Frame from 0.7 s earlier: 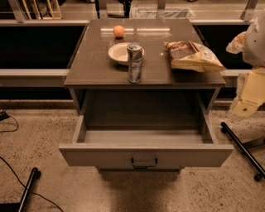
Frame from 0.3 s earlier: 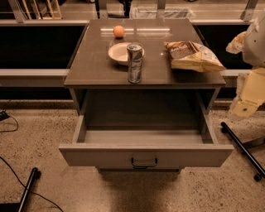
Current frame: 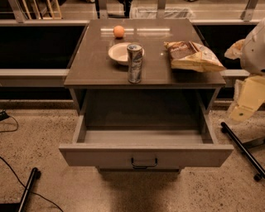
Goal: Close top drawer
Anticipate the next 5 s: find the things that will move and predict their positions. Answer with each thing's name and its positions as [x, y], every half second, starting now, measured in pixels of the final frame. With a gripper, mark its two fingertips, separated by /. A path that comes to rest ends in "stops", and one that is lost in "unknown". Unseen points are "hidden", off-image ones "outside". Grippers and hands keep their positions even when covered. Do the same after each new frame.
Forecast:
grey drawer with black handle: [145, 128] [145, 128] [145, 128] [145, 128] [145, 128] [145, 128] [145, 128] [145, 127] [145, 121] [144, 115] [144, 115]
robot gripper with yellow fingers: [225, 55]/[230, 121] [209, 92]/[210, 147] [195, 128]/[195, 158] [186, 155]/[186, 163] [180, 165]/[180, 171] [172, 170]/[172, 176] [166, 168]/[166, 174] [165, 161]/[163, 182] [168, 150]/[164, 191] [169, 144]/[164, 191] [165, 150]/[163, 175]

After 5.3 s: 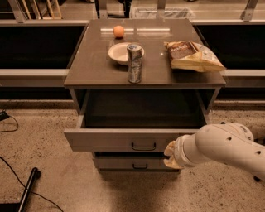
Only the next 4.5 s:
grey drawer with black handle: [144, 115] [144, 114] [144, 112] [144, 112] [144, 109] [144, 103] [144, 101] [143, 99] [143, 95] [143, 95]
robot gripper with yellow fingers: [165, 153]/[164, 161] [167, 148]/[167, 152] [168, 145]/[168, 150] [167, 142]/[167, 155] [166, 137]/[167, 160] [166, 132]/[167, 163] [165, 133]/[165, 147] [166, 122]/[166, 151] [166, 111]/[168, 154] [163, 113]/[167, 159]

